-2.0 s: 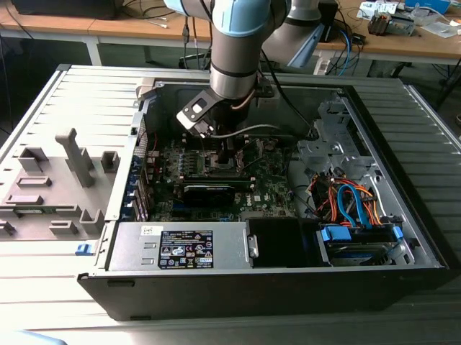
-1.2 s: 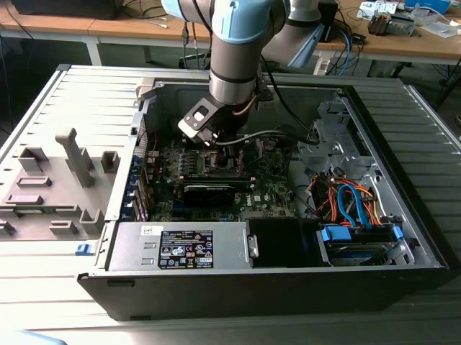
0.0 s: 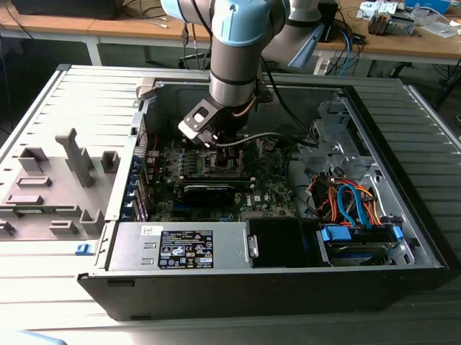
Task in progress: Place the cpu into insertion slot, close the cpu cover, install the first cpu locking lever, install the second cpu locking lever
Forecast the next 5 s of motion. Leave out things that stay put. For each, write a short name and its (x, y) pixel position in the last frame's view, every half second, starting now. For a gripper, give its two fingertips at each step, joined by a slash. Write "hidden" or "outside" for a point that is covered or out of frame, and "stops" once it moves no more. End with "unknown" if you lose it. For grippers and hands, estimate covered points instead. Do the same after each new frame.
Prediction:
gripper: (222, 165)/(222, 164) (222, 160)/(222, 160) (225, 161)/(224, 161) (227, 162)/(227, 162) (228, 154)/(228, 153) (229, 147)/(228, 147) (239, 147)/(239, 147) (248, 147)/(248, 147) (254, 147)/(254, 147) (262, 147)/(262, 146) (268, 147)/(268, 147)

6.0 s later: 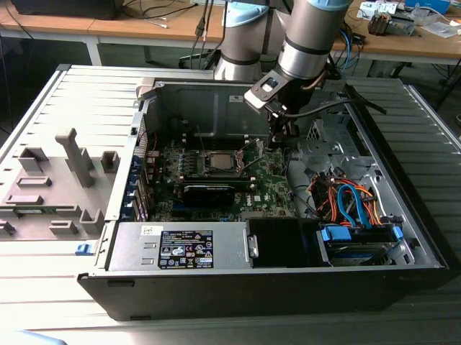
metal CPU socket cover: (250, 154) (247, 153) (244, 153) (241, 152) (238, 152) (233, 154) (227, 157) (224, 159) stops
gripper: (272, 148)/(272, 147) (269, 148)/(269, 147) (263, 148)/(263, 147) (256, 148)/(256, 147) (247, 148)/(247, 147) (239, 149)/(239, 149) (232, 152)/(232, 152) (224, 156)/(224, 156) (219, 158)/(218, 158) (216, 160)/(216, 159) (214, 160)/(214, 160)

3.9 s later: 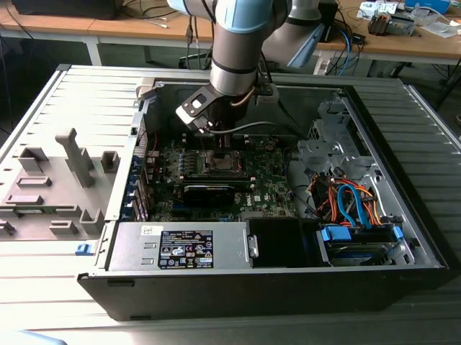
gripper: (219, 158)/(219, 158) (217, 159)/(217, 159) (215, 160)/(215, 160) (213, 161)/(213, 161) (214, 161)/(214, 161) (220, 161)/(220, 160) (224, 158)/(224, 158) (226, 154)/(226, 153) (227, 151)/(227, 151) stops

